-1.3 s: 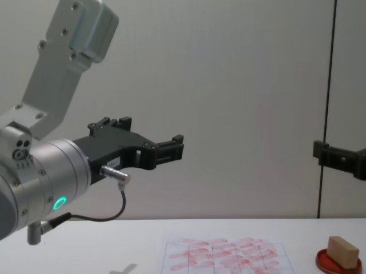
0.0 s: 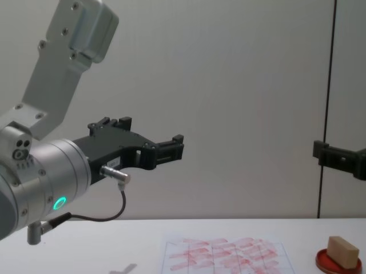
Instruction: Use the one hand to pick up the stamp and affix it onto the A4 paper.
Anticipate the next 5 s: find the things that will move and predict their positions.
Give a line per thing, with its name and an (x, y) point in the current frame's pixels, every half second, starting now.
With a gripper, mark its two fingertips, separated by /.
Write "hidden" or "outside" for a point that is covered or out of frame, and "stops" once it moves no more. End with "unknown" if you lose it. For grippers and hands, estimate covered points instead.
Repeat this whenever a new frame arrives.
wooden stamp block: (343, 252) (343, 252) (343, 252) (343, 252) (343, 252) (345, 252) (347, 253) (347, 254) (343, 237) (324, 206) (293, 209)
robot's right gripper: (318, 151)/outside (319, 165)/outside (328, 197)/outside (327, 220)/outside (325, 237)/outside (333, 249)/(361, 245) (341, 253)/(352, 252) (341, 260)/(351, 259) (340, 253)/(351, 252) (321, 196)/(332, 195) (286, 204)/(297, 203)

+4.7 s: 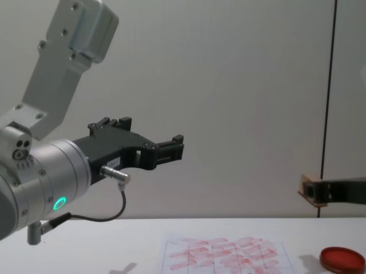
wooden stamp block: (313, 191) (280, 222) (259, 257) hidden hidden hidden (273, 219) (304, 212) (344, 223) (351, 239) (349, 248)
robot's right gripper: (307, 190)/(318, 189) (274, 221)/(285, 220) (254, 260)/(265, 257) outside outside outside (257, 259)/(268, 255) (296, 204)/(307, 202) (341, 227)/(353, 225) (347, 242)/(358, 241) (332, 249)/(356, 245)

